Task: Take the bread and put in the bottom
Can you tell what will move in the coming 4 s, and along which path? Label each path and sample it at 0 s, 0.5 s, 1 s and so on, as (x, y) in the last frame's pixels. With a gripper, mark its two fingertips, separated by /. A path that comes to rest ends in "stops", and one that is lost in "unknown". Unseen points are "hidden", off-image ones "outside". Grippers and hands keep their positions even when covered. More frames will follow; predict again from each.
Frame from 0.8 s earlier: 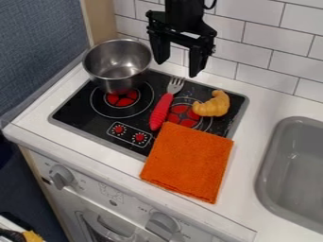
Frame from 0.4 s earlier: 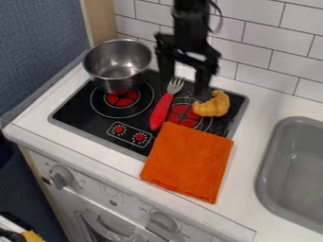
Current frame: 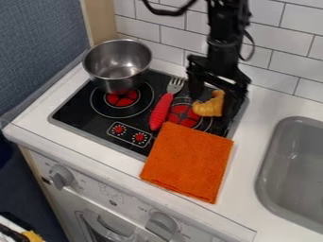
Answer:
yellow toy croissant: (213, 105) (213, 108) (212, 111) (192, 81) (117, 81) (70, 98) (71, 107) (79, 113) (86, 119)
black robot gripper: (194, 99)/(227, 114) (198, 103)/(227, 118) (202, 107)/(227, 123) (186, 78)/(210, 89) (111, 76)/(136, 86) (64, 93)/(90, 101) (64, 101)/(92, 110) (70, 106)/(100, 116) (76, 111)/(108, 123)

